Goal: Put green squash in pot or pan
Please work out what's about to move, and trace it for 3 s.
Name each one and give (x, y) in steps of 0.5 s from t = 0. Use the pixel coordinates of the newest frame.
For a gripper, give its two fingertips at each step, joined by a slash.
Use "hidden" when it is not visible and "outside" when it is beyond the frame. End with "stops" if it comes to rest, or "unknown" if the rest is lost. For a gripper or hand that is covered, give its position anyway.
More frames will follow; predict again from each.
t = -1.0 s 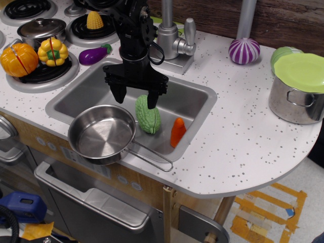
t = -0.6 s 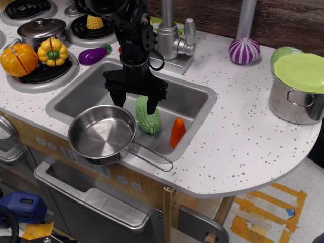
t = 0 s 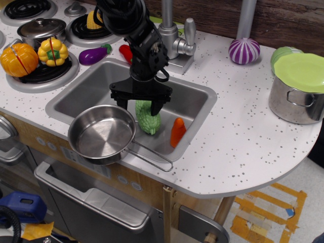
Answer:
bumpy green squash: (148, 115) (140, 112) (139, 112) (125, 91) (115, 71) (124, 90) (116, 105)
black robot gripper: (124, 111)/(153, 115) (123, 117)/(152, 122) (124, 118)/(151, 123) (110, 95)/(138, 102) (97, 74)/(128, 84) (104, 95)/(137, 102) (94, 112)/(131, 116)

